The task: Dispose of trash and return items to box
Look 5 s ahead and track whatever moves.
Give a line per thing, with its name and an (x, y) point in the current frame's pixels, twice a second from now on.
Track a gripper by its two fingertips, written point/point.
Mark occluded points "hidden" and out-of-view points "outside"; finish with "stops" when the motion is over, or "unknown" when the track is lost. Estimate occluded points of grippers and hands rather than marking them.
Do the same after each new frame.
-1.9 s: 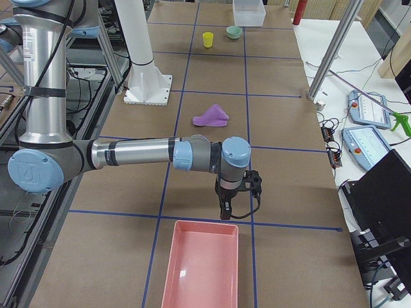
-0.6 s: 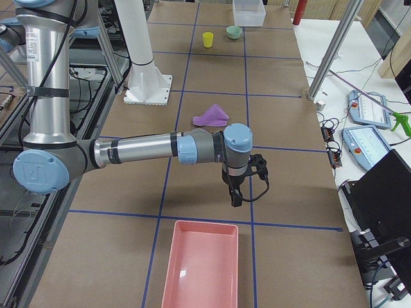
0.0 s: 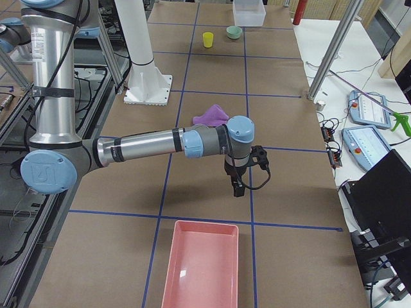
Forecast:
pale green bowl: (234, 32) (234, 32) (234, 32) (234, 32) (236, 32) (242, 25) (250, 11) (254, 3) hidden hidden hidden
right gripper: outside (238, 22)/(239, 21) (237, 25)/(239, 24) (237, 30)/(238, 29) (238, 30)/(240, 30) (239, 28)/(241, 28) outside outside outside (252, 13)/(253, 13) (247, 14)/(249, 13)

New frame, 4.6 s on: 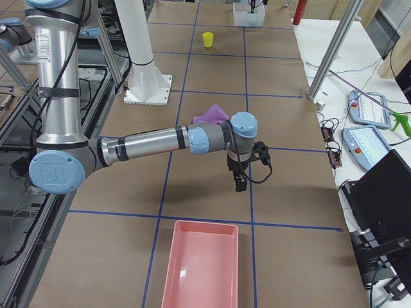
yellow cup: (208, 40) (208, 40) (208, 40) (208, 40) (208, 40) (208, 40) (208, 38) (209, 37) (221, 26) (235, 13) (249, 1)
right gripper: (252, 13)/(253, 13) (247, 14)/(248, 13) (242, 14)/(244, 14) (234, 18)/(235, 17) (221, 26)/(223, 25) (211, 33)/(213, 32) (210, 33)/(212, 32) (210, 33)/(212, 32) outside outside outside

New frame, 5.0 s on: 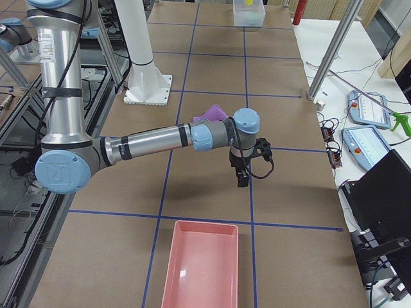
left gripper: (243, 187)/(243, 184) (244, 186)/(243, 184) (244, 186)/(243, 183) (244, 185)/(243, 182) (241, 171)/(240, 168) (235, 147)/(233, 146) (226, 127)/(224, 127) (210, 117)/(208, 117) (210, 116)/(208, 116) (213, 113)/(211, 113) (216, 107)/(214, 107)

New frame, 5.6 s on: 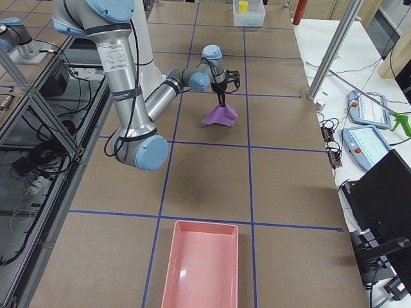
purple cloth: (221, 116) (226, 150) (232, 183) (212, 222) (193, 261) (190, 270) (194, 267) stops
left gripper: (223, 107)/(222, 106) (233, 140)/(232, 138) (243, 173)/(242, 171) (223, 219)/(223, 217) (203, 266)/(203, 263) (213, 272)/(213, 268) (234, 260)/(234, 256) (238, 251)/(238, 247) (236, 243)/(236, 240) (236, 240)/(236, 236) (236, 238)/(236, 234)

